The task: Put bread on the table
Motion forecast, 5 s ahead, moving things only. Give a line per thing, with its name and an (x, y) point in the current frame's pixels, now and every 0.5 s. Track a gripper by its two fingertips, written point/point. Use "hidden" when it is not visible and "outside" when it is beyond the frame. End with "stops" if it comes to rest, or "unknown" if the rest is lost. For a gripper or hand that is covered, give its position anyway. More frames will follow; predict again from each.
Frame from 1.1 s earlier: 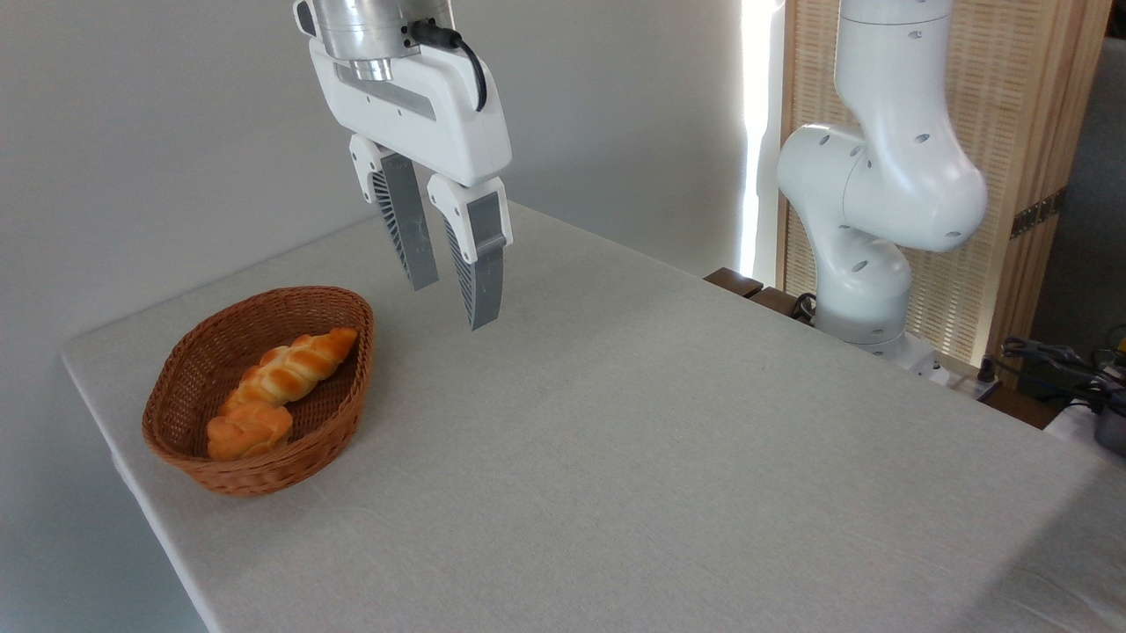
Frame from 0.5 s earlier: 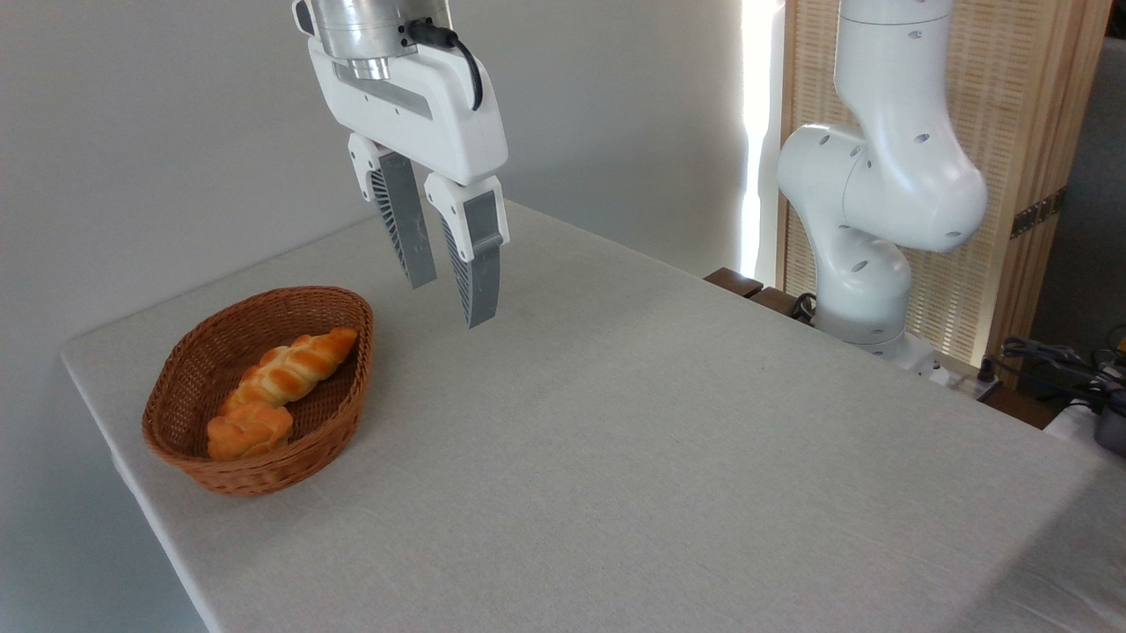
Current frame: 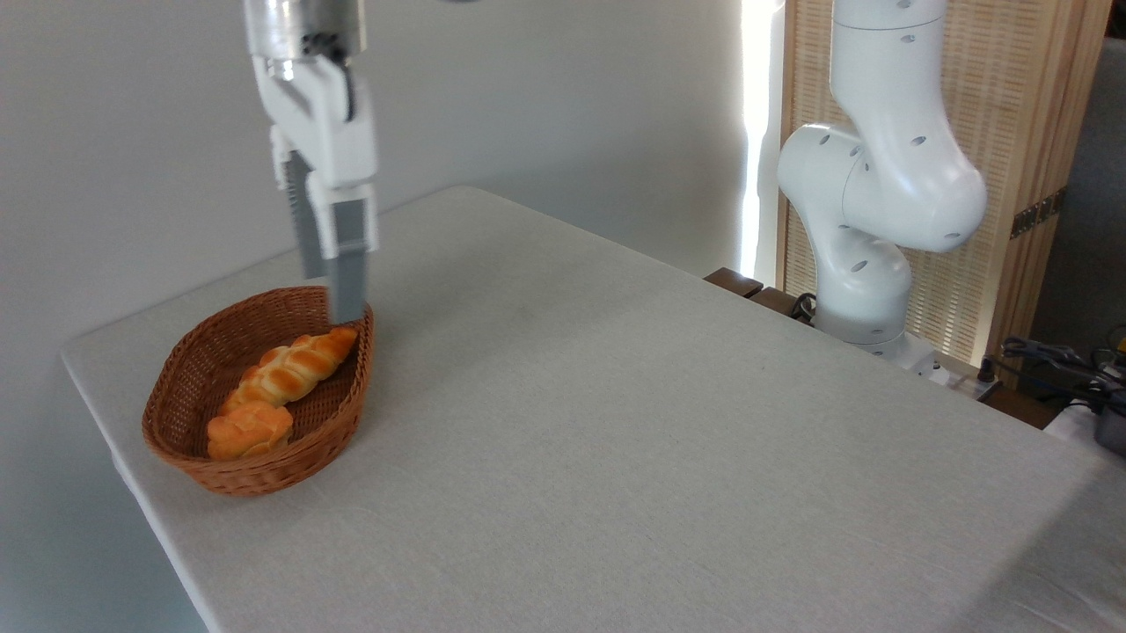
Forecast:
round orange bread muffin: (250, 434) (251, 436) (251, 437) (252, 437) (252, 437) (252, 435) (247, 428) (239, 422) (263, 386) (373, 363) (455, 407)
robot gripper: (347, 322)/(317, 276) (304, 372)/(290, 330) (262, 423)/(262, 383) (245, 448)/(251, 408) (246, 448)/(250, 414) (244, 440)/(249, 418) (240, 424)/(245, 409) (235, 403)/(240, 393) (258, 365)/(260, 357) (364, 341)/(366, 332) (438, 390)/(446, 379)

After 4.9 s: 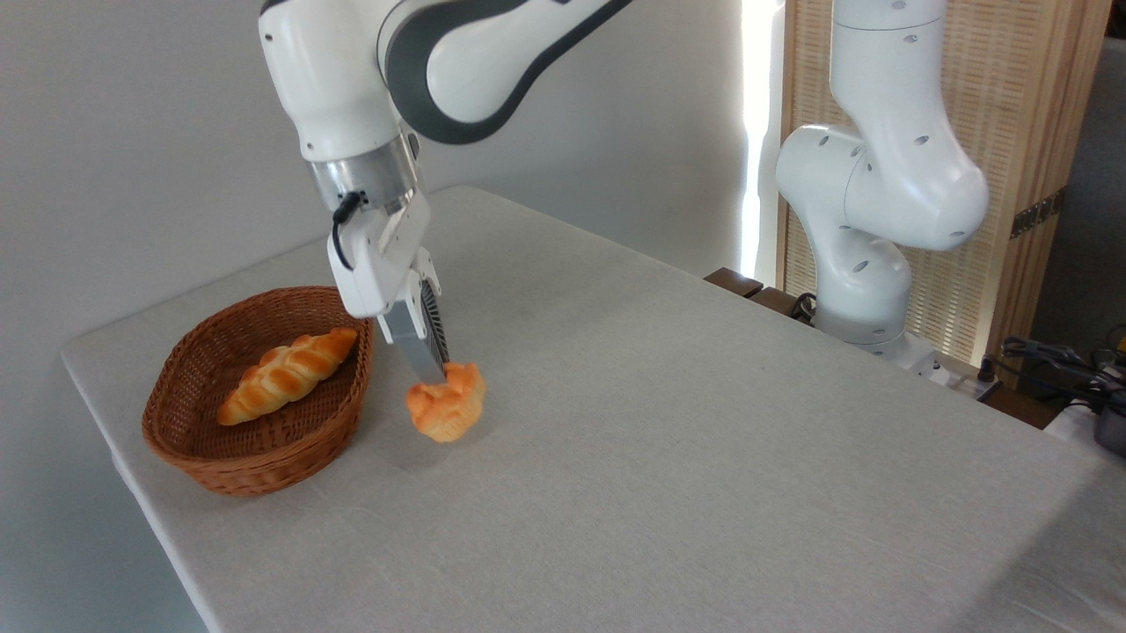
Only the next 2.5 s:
round orange bread muffin: (445, 403) (494, 422) stops
robot gripper: (435, 385)/(442, 375) (450, 410)/(463, 396) (447, 376)/(421, 347) (451, 349)/(391, 307) (474, 344)/(405, 304) (472, 341)/(408, 302)

